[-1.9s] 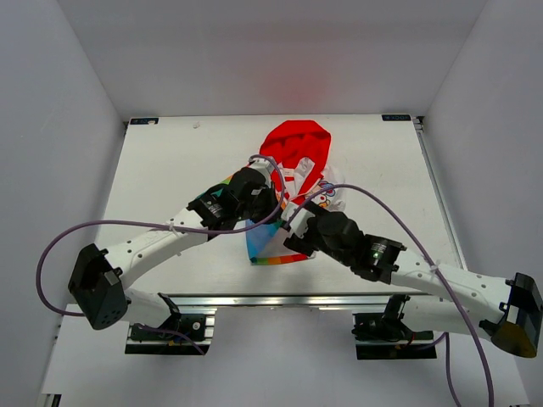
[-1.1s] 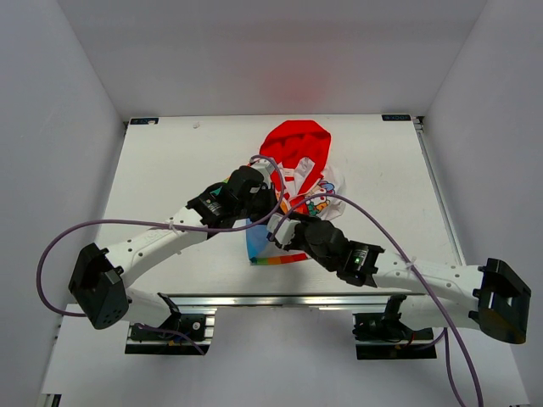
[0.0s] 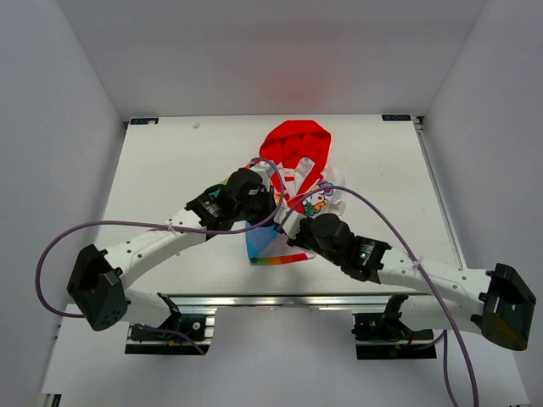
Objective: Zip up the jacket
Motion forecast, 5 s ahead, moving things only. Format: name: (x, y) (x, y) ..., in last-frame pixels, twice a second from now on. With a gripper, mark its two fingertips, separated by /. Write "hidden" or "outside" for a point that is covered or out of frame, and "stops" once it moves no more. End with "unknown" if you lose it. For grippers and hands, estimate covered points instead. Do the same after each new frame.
robot's left gripper: (282, 218)/(282, 218) (280, 221)/(280, 221) (275, 225)/(275, 225) (260, 230)/(279, 232) (253, 193)/(277, 211) (268, 194)/(289, 216) (275, 189)/(293, 209) (289, 194)/(293, 198) (290, 192)/(294, 196) (285, 198)/(287, 201) (281, 194)/(297, 210)
robot's right gripper: (291, 221)/(291, 221) (286, 218)/(286, 218) (287, 209)/(287, 209) (292, 218)/(292, 218) (294, 195)/(294, 195) (291, 192)/(291, 192) (291, 194)/(291, 194) (293, 192)/(293, 192) (296, 189)/(296, 189) (297, 175)/(297, 175) (297, 179)/(297, 179)

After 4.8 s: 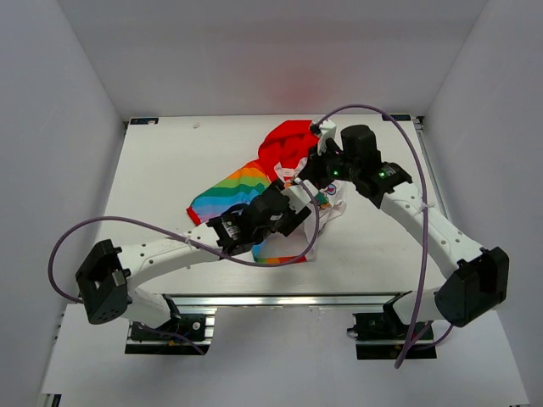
robot's left gripper: (280, 195)/(297, 213) (277, 185)/(299, 206) (287, 191)/(291, 195) (282, 194)/(282, 194) (278, 200)/(278, 200) (268, 186)/(288, 204) (275, 184)/(290, 197) (288, 191)/(288, 191) (276, 195)/(276, 195) (276, 198)/(276, 198) (287, 195)/(289, 197)
robot's right gripper: (297, 176)/(297, 176) (297, 180)/(297, 180) (298, 180)/(298, 180) (292, 184)/(292, 184) (289, 185)/(289, 185) (295, 187)/(295, 187) (291, 184)/(291, 184) (291, 185)/(291, 185) (279, 185)/(279, 185) (281, 189)/(281, 189) (291, 188)/(291, 188)

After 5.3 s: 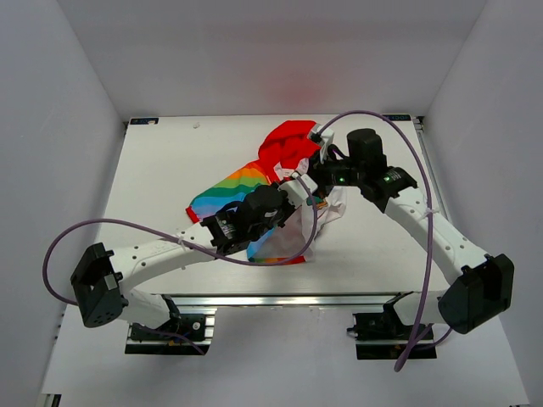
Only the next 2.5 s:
robot's left gripper: (289, 194)/(293, 199) (284, 196)/(284, 196) (273, 200)/(273, 200) (264, 226)/(264, 226) (259, 254)/(282, 267) (213, 227)/(242, 220)
robot's right gripper: (293, 187)/(293, 187) (294, 186)/(294, 186) (287, 172)/(287, 172) (277, 149)/(277, 149) (289, 143)/(308, 138) (333, 176)/(359, 176)

